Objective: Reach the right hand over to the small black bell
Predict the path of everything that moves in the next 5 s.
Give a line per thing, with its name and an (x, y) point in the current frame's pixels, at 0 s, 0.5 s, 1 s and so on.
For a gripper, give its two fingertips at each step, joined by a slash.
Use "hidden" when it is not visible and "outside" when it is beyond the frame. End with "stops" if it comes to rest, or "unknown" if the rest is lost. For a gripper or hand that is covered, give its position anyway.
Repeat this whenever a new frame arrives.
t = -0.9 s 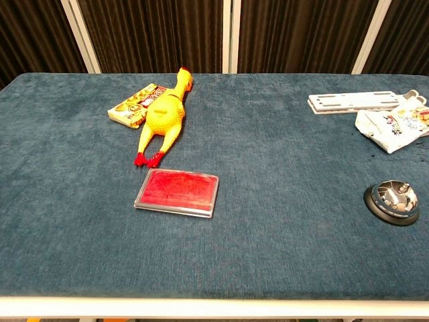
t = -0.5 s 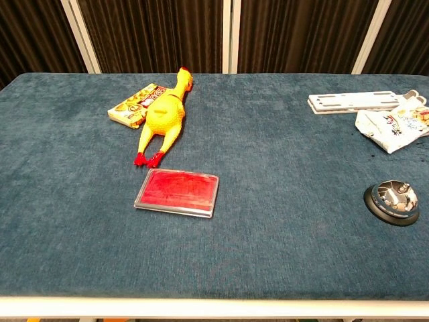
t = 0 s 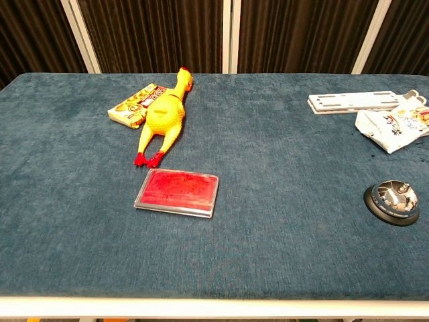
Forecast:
right gripper: outside (420, 169)/(422, 167) (413, 179)/(414, 177) (408, 186)/(409, 184) (403, 181)/(405, 180) (402, 182)/(404, 180) (402, 177)/(404, 175) (403, 177)/(405, 175) (405, 182)/(406, 180) (420, 152)/(422, 150) outside

